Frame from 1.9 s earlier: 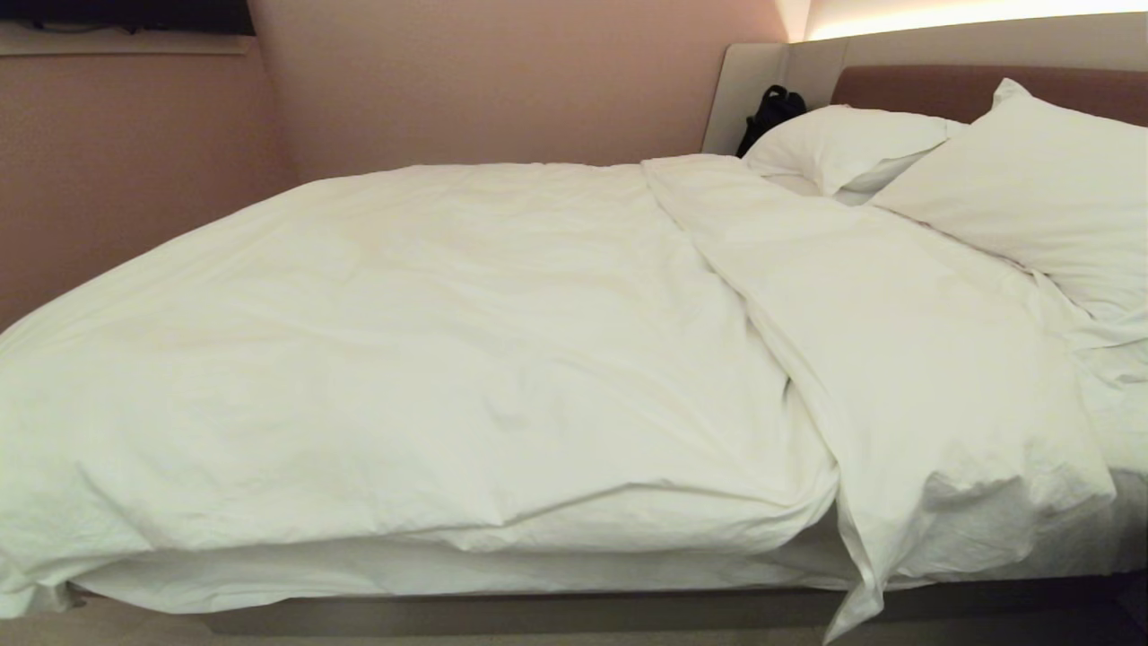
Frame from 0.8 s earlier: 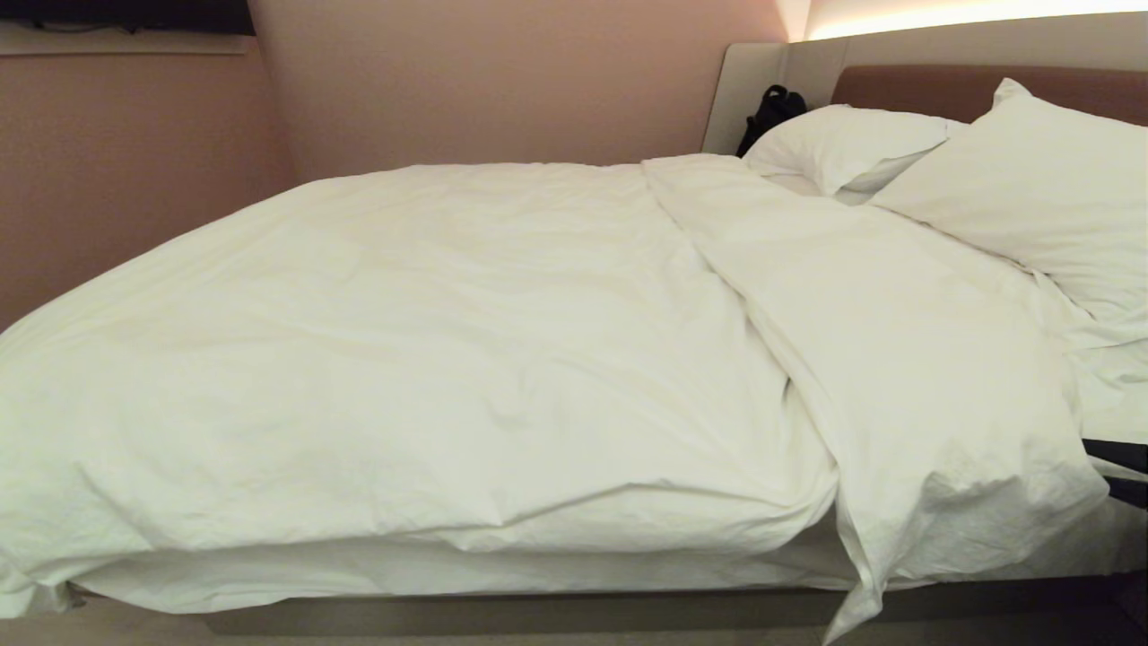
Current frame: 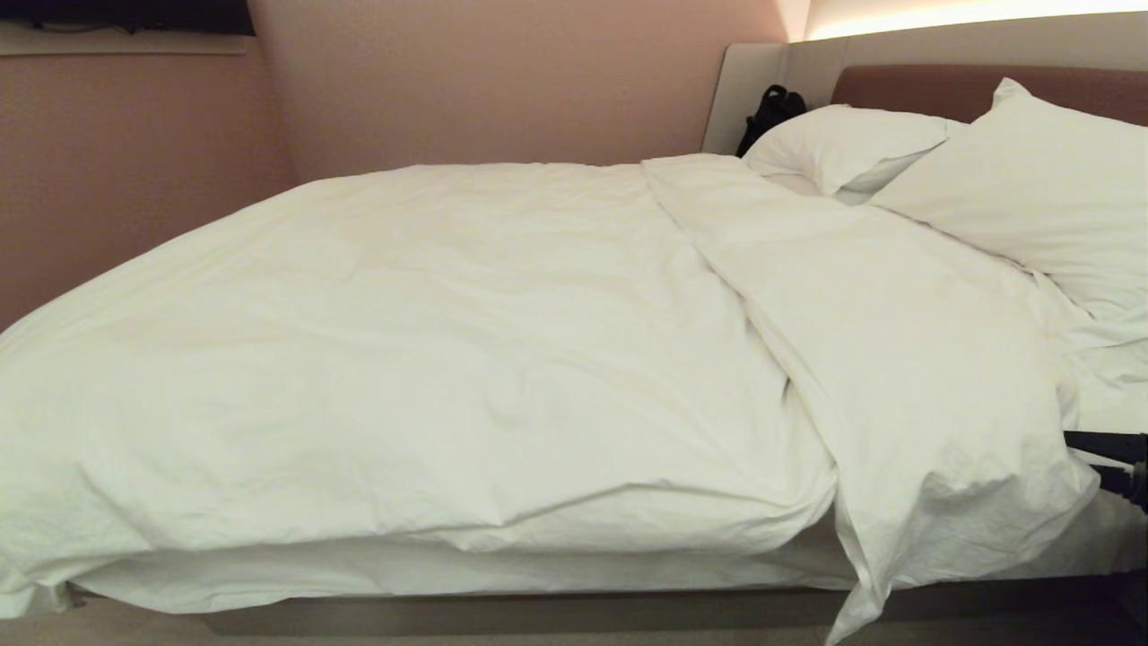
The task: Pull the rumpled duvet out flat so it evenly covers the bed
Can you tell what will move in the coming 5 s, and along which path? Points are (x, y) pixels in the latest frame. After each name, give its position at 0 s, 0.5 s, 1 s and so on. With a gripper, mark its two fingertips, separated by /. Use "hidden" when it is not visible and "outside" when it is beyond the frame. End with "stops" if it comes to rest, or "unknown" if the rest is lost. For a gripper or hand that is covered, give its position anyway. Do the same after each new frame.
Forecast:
white duvet: (549, 373) (548, 373) (547, 373) (550, 373) (562, 373) (576, 372) (589, 371) (597, 371) (597, 374) (579, 377) (547, 379)
robot's right gripper: (1024, 428)/(1022, 452) (1014, 420)/(1011, 439) (1015, 408)/(1006, 431) (1014, 413)/(1008, 427) (1041, 396)/(1041, 396) (1092, 323)/(1092, 324) (1130, 294)/(1130, 295) outside (1096, 296)/(1096, 297) (1008, 347)/(1009, 348) (906, 339)/(906, 340)

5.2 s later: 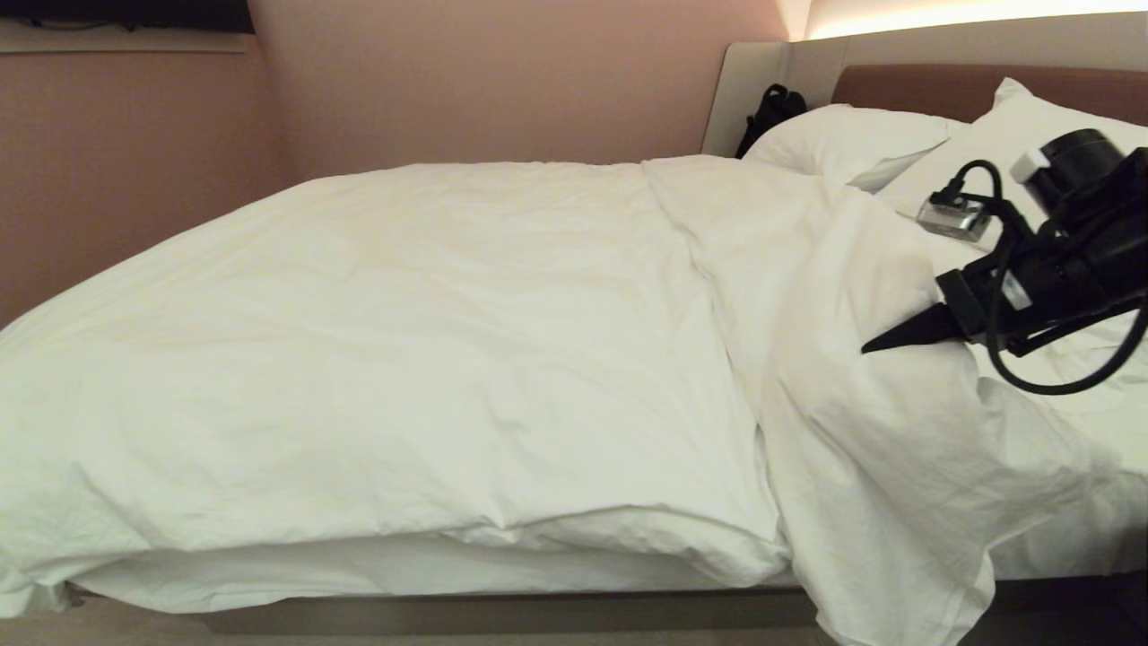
white duvet: (529, 379) (504, 379) (501, 379) (508, 379) (512, 379) (514, 379) (514, 379) (512, 379) (516, 379) (550, 372) (576, 358)
robot's right gripper: (853, 347)/(853, 348) (757, 369)/(757, 369) (735, 335)/(768, 344) (818, 268)/(874, 284) (946, 465)/(1024, 451) (977, 540)/(1050, 496) (904, 462)/(975, 428) (877, 451)/(937, 425) (904, 431)/(906, 430) (988, 328)/(989, 328) outside

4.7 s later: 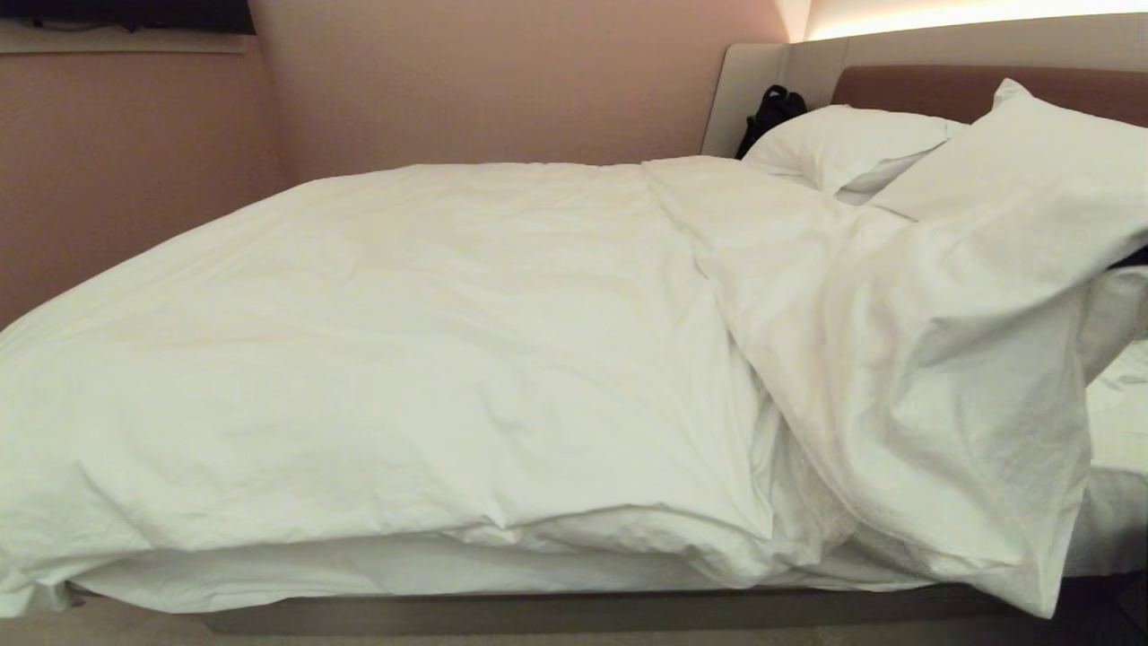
white duvet: (574, 366) (577, 351) (580, 338) (586, 351) (590, 373) (590, 385) stops
robot's right gripper: (1084, 249)/(1085, 249) outside outside outside outside outside outside outside outside outside outside

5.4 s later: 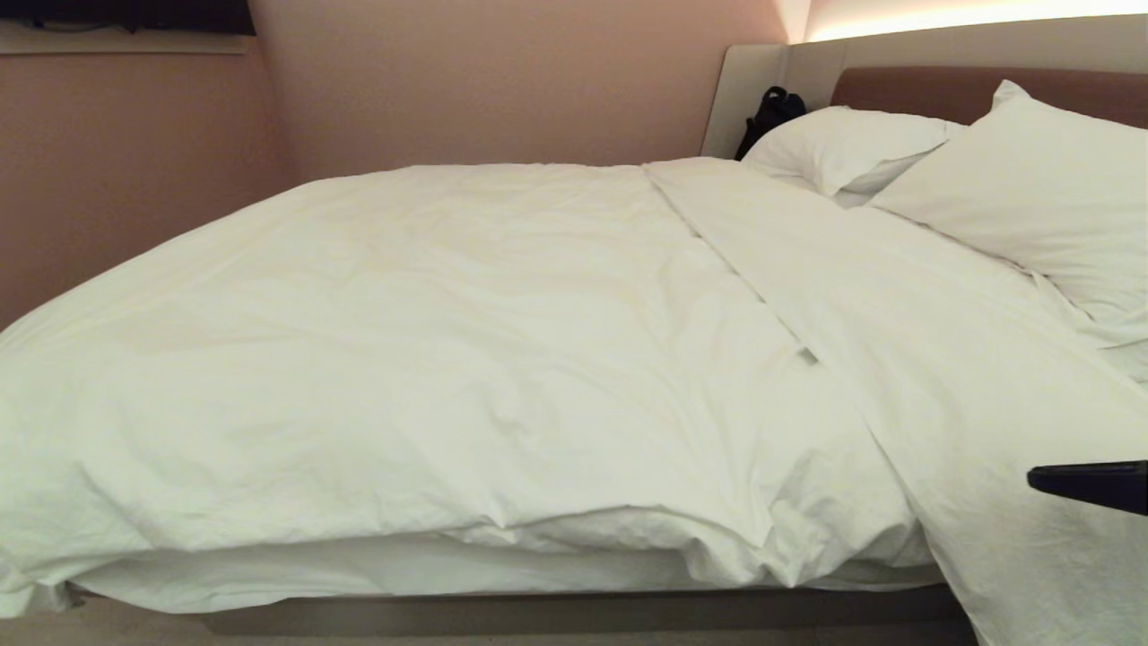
robot's right gripper: (1018, 463)/(1018, 463) (869, 470)/(870, 470) (903, 418)/(904, 418) (935, 436)/(968, 423) (906, 454)/(981, 427) (866, 458)/(950, 429) (852, 457)/(941, 428) (873, 449)/(966, 420) (889, 444)/(980, 417) (929, 430)/(931, 429) (906, 393)/(906, 393)

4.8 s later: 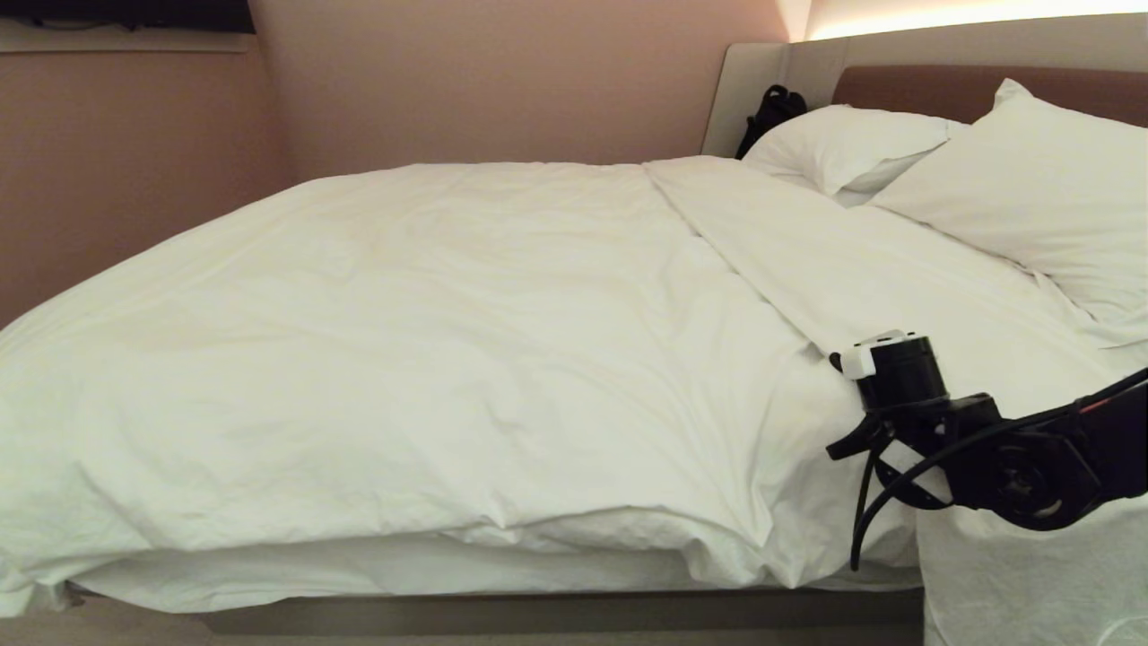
robot's right gripper: (919, 411)/(919, 411) (891, 384)/(891, 384) (871, 391)/(875, 390) (835, 417)/(896, 400) (789, 321)/(884, 304) (913, 201)/(939, 203) (1121, 129)/(1121, 129) outside outside outside outside

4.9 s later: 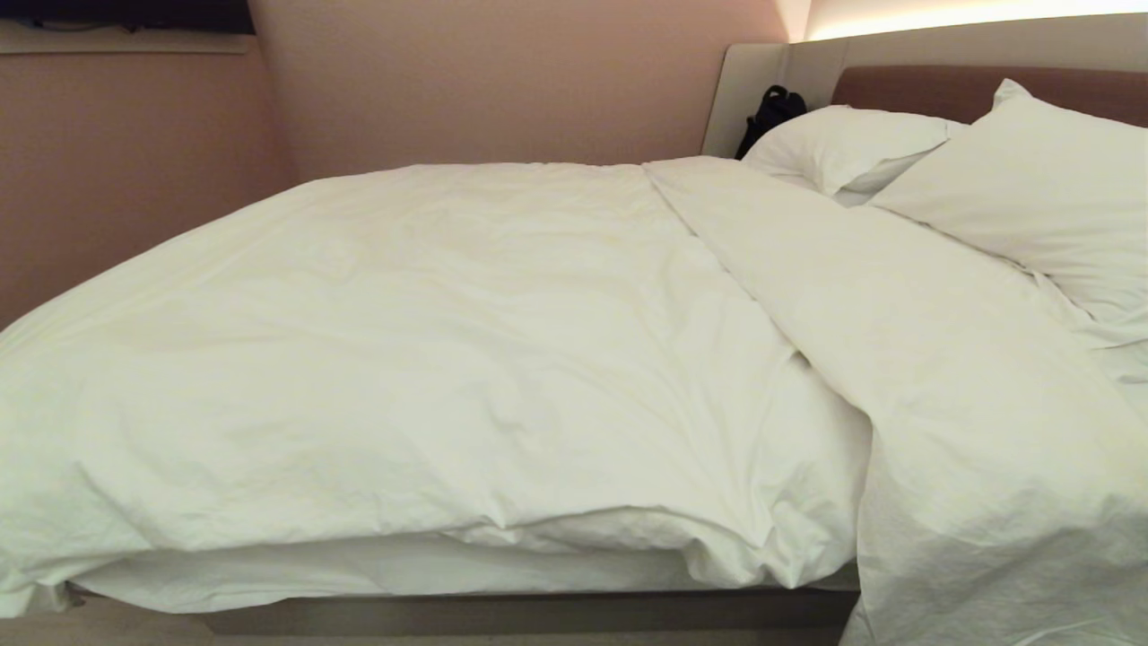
robot's right gripper: outside outside (1111, 558)/(1111, 558) (1104, 583)/(1104, 584) (1121, 587)/(1121, 588) outside (1131, 506)/(1131, 506) outside outside outside outside

